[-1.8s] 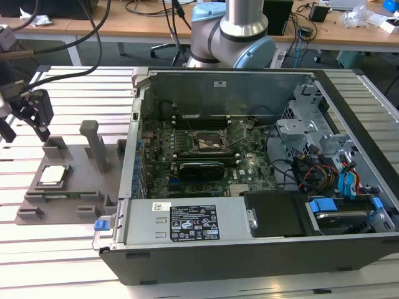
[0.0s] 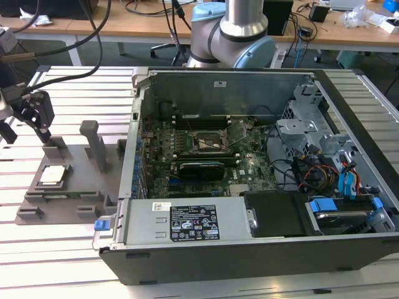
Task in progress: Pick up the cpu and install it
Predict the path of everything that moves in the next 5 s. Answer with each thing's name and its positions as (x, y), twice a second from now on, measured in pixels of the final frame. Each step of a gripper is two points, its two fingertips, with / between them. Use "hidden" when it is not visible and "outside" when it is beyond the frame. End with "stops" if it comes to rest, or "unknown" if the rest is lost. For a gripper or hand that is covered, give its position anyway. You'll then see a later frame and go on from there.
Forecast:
gripper: (50, 141)/(20, 142) (50, 142)/(20, 142) (50, 142)/(20, 143) (51, 143)/(21, 143) (51, 143)/(21, 144) (51, 144)/(21, 144) (51, 144)/(22, 145) (52, 144)/(22, 145) (53, 147)/(24, 148) stops

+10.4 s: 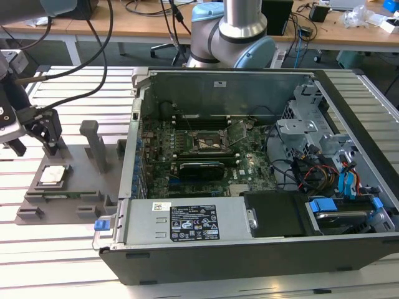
gripper: (57, 153)/(29, 154) (58, 154)/(29, 155) (59, 155)/(30, 156) (59, 157)/(31, 158) (59, 159)/(31, 160) (60, 160)/(32, 161) (62, 162)/(34, 164) (63, 165)/(36, 166) (64, 167)/(37, 168) (65, 168)/(38, 170) (66, 171)/(39, 173)

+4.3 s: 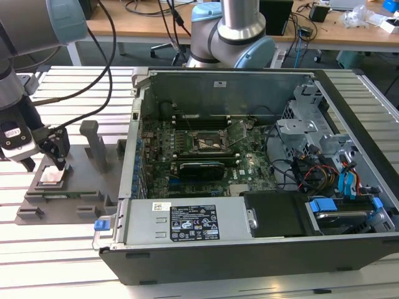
gripper: (65, 168)/(38, 169) (65, 170)/(38, 171) (67, 173)/(40, 174) (69, 175)/(42, 176) (70, 176)/(44, 177) (70, 176)/(44, 177) (68, 177)/(47, 178) (68, 177)/(47, 178) (68, 177)/(47, 178) (67, 176)/(47, 177) (65, 173)/(44, 174)

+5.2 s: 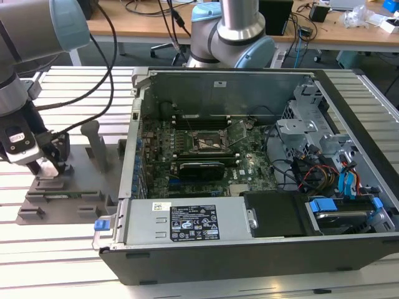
square silver CPU: (50, 169) (47, 167) (45, 164) (42, 160) (39, 157) (37, 153) (34, 149) (31, 146) (28, 142) (25, 138) (22, 134)
gripper: (65, 172)/(43, 173) (63, 168)/(41, 169) (61, 166)/(39, 167) (59, 162)/(36, 163) (57, 159)/(34, 160) (55, 156)/(32, 157) (52, 152)/(29, 153) (50, 147)/(26, 148) (47, 143)/(23, 144) (45, 139)/(19, 140) (42, 135)/(17, 136)

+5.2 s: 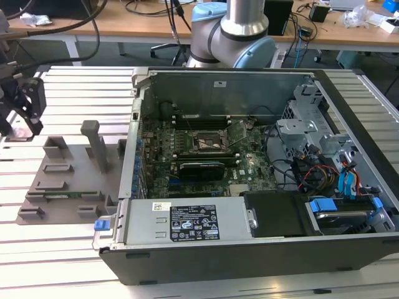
square silver CPU: (21, 132) (17, 126) (13, 120) (8, 112) (4, 107) (1, 101) (0, 96) (0, 88) (0, 85) stops
gripper: (41, 134)/(16, 135) (39, 130)/(13, 131) (35, 123)/(8, 124) (31, 116)/(3, 117) (28, 111)/outside (25, 106)/outside (21, 100)/outside (17, 93)/outside (15, 91)/outside (16, 91)/outside (26, 91)/outside

